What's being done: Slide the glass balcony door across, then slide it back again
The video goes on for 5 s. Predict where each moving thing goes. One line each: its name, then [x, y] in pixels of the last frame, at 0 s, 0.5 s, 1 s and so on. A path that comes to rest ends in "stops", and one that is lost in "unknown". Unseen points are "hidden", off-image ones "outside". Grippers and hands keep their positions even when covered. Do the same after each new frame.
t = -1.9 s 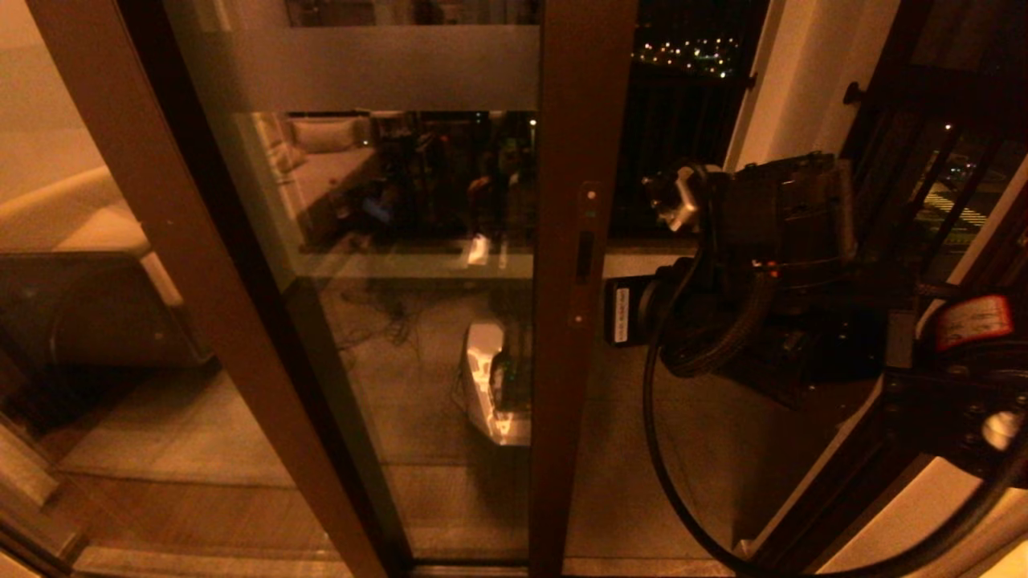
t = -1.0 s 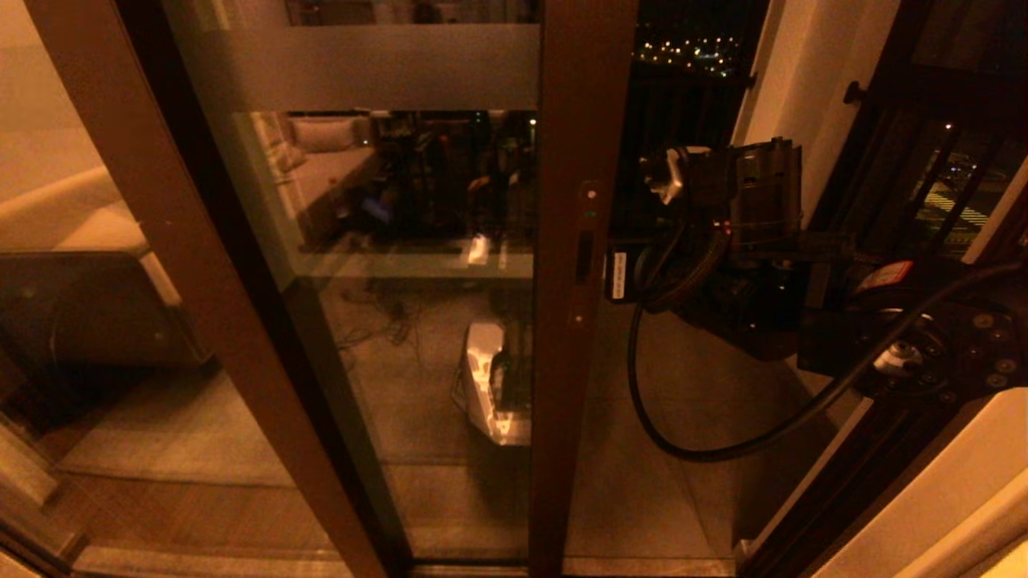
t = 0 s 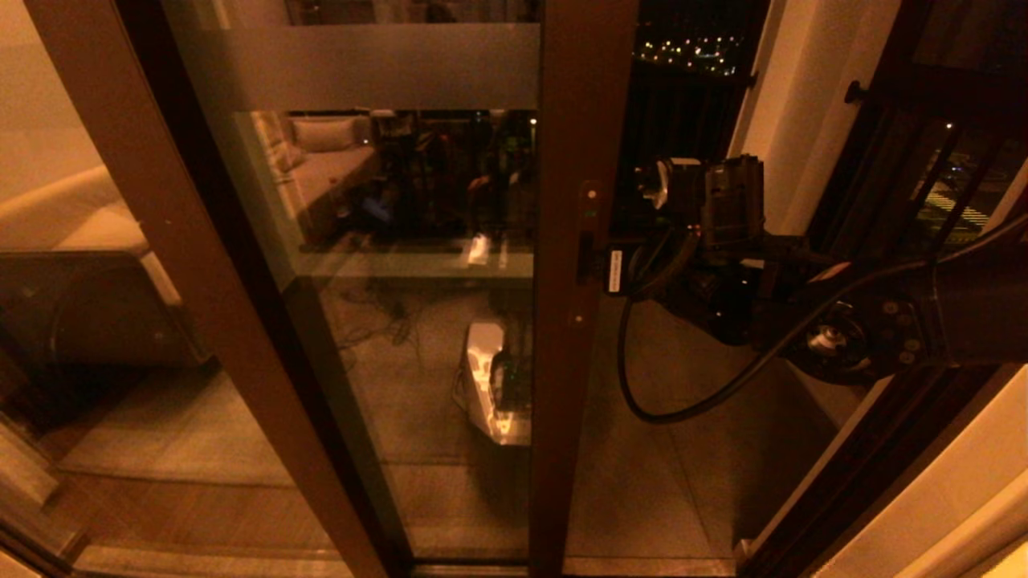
brown-framed sliding glass door: [337, 273] [338, 273] [339, 273] [340, 273] [340, 273] [345, 273] [357, 275] [366, 273] stops
robot's right gripper: [635, 256] [639, 257] [653, 264] [659, 262] [665, 261] [673, 260] [681, 250] [692, 256] [680, 263] stops

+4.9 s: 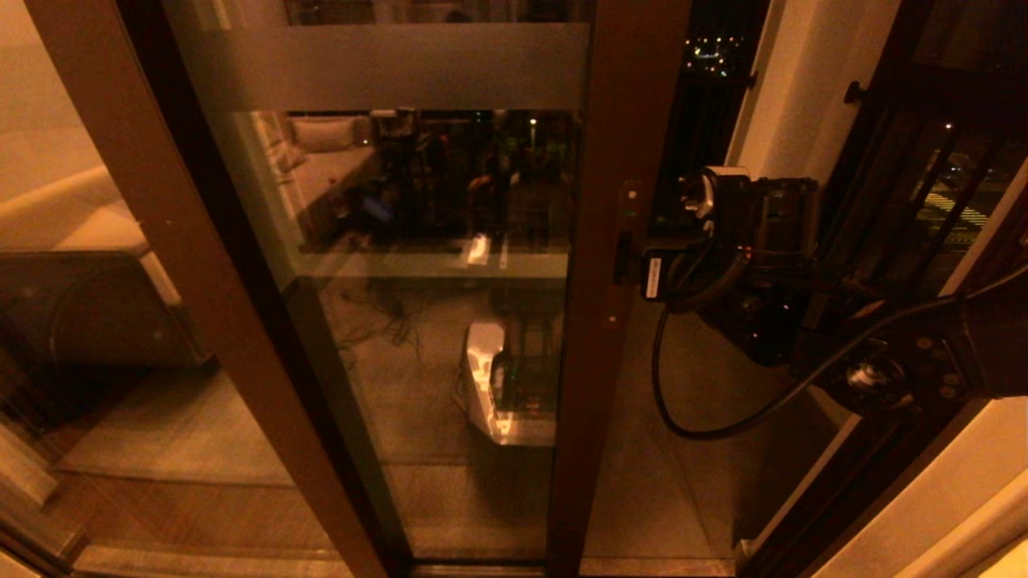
brown-framed sliding glass door: [366, 273] [366, 273] [367, 274] [372, 276] [378, 277] [382, 278] [394, 271] stops
robot's right gripper: [678, 256] [691, 256] [701, 257] [711, 256] [722, 256] [732, 258] [741, 262] [747, 256] [773, 250] [832, 246] [797, 218]

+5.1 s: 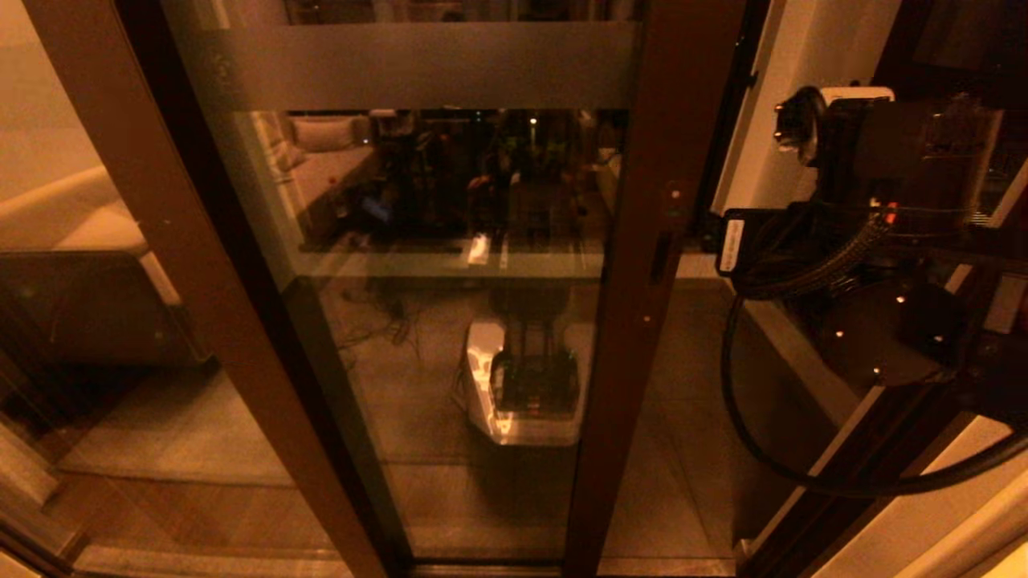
brown-framed sliding glass door: [395, 273] [395, 273] [395, 273] [395, 273] [395, 273] [396, 273] [398, 275] [402, 276] [416, 276] [436, 274] [452, 273]
robot's right gripper: [779, 222] [729, 249] [702, 260] [702, 267] [709, 263] [718, 263] [728, 263] [742, 262] [756, 264] [786, 266] [811, 268]

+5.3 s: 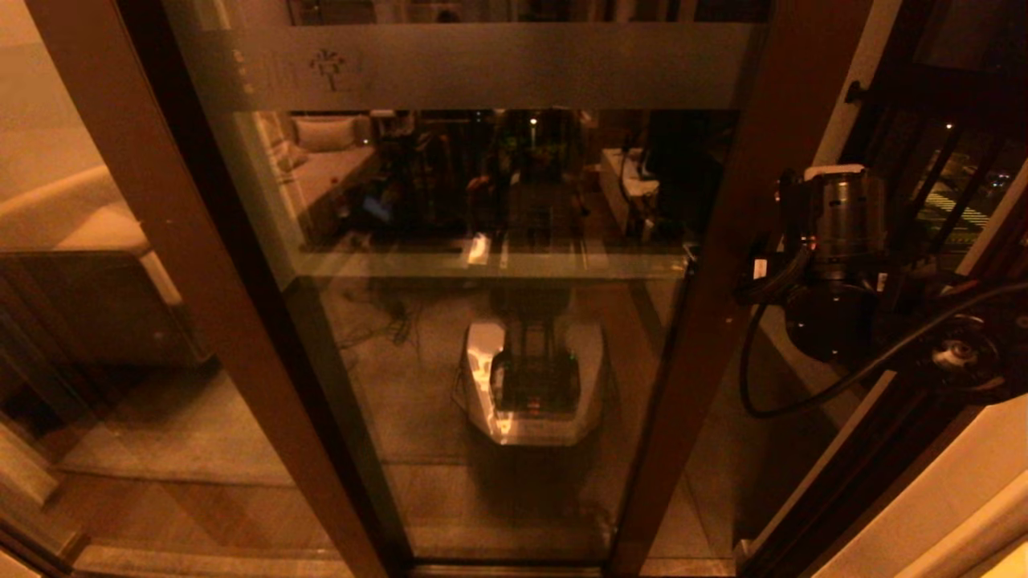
brown-framed sliding glass door: [461, 273] [470, 273] [476, 273] [484, 273] [500, 273] [512, 273] stops
robot's right gripper: [827, 266] [846, 266] [854, 268] [867, 268] [885, 271] [926, 265] [925, 266] [900, 272] [897, 276] [889, 275] [903, 277]

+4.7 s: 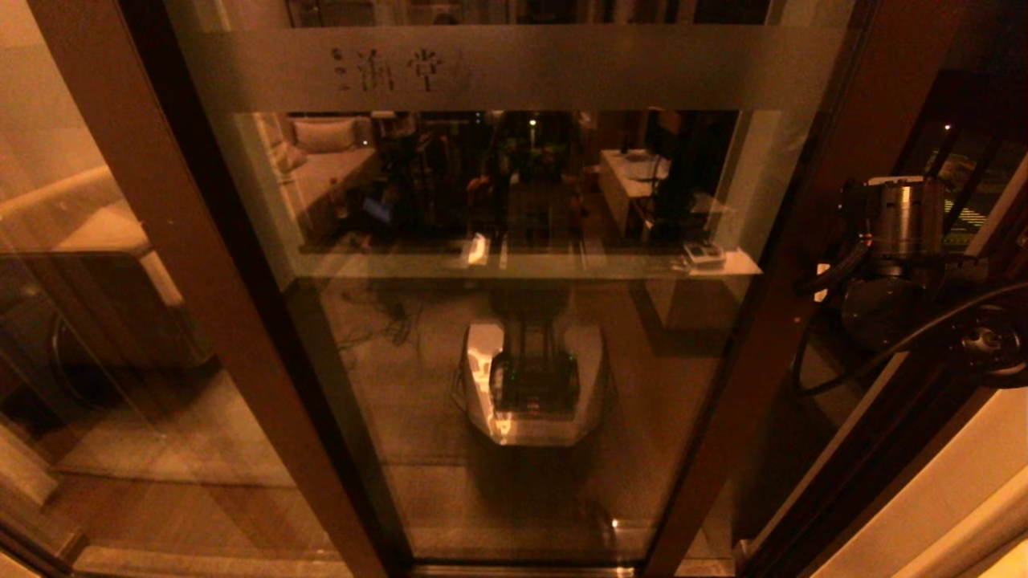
brown-framed sliding glass door: [516, 273] [519, 275] [525, 276] [539, 275] [554, 274] [567, 273] stops
robot's right gripper: [894, 276] [910, 278] [925, 278] [953, 279] [977, 275] [991, 277] outside [1026, 232] outside outside [949, 319]

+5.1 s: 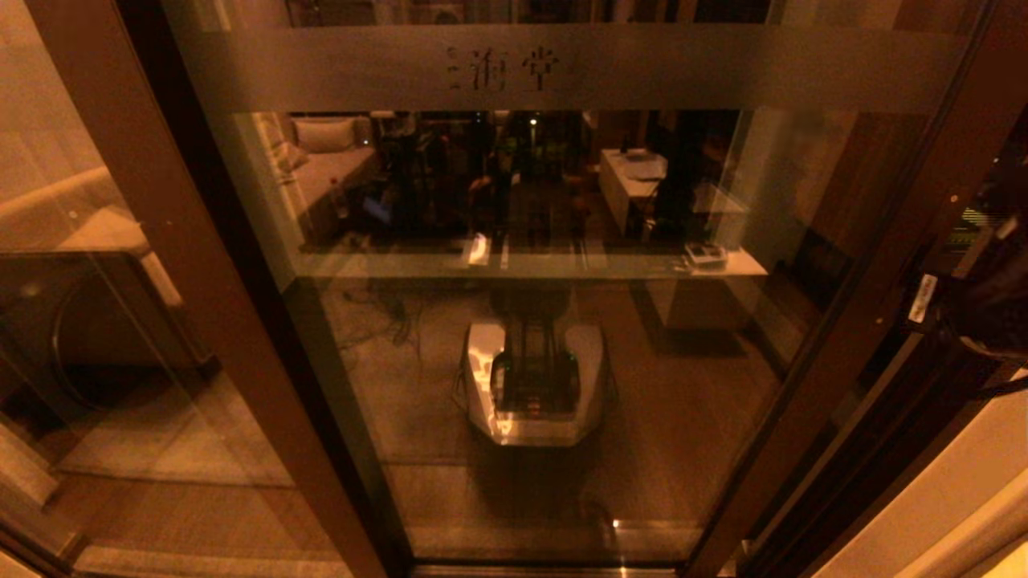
brown-framed sliding glass door: [570, 273] [570, 273] [570, 273] [570, 273] [570, 273] [570, 273] [570, 273] [572, 274] [584, 275] [594, 274] [603, 273]
robot's right gripper: [941, 322] [924, 336] [933, 308] [943, 299] [950, 278] [938, 276] [931, 273] [933, 273] [955, 271] [980, 263] [996, 262]

